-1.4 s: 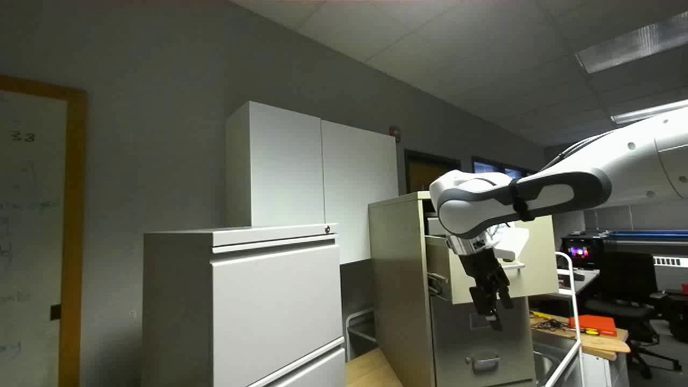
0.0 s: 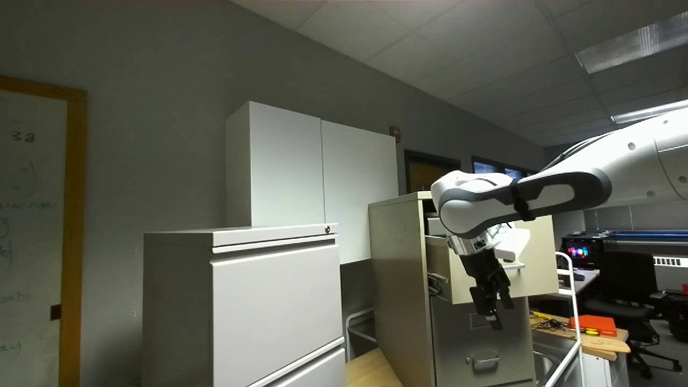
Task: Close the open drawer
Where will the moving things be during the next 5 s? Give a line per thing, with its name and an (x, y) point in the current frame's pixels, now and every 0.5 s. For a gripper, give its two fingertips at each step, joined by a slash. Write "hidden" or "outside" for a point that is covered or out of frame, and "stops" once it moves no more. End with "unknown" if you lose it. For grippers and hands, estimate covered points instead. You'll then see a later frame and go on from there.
beige filing cabinet drawer: (495, 245) (495, 245) (495, 245) (495, 245) (495, 245) (494, 244) (491, 244) (488, 244) (483, 243) (477, 243) (475, 243)
gripper: (510, 307)/(499, 327) (515, 301)/(499, 317) (527, 290)/(502, 297) (529, 282)/(497, 280) (535, 277)/(502, 265) (521, 273)/(508, 264) (514, 272)/(508, 267) (508, 271)/(504, 266) (489, 271)/(485, 267) (476, 270)/(471, 266) (475, 270)/(470, 266)

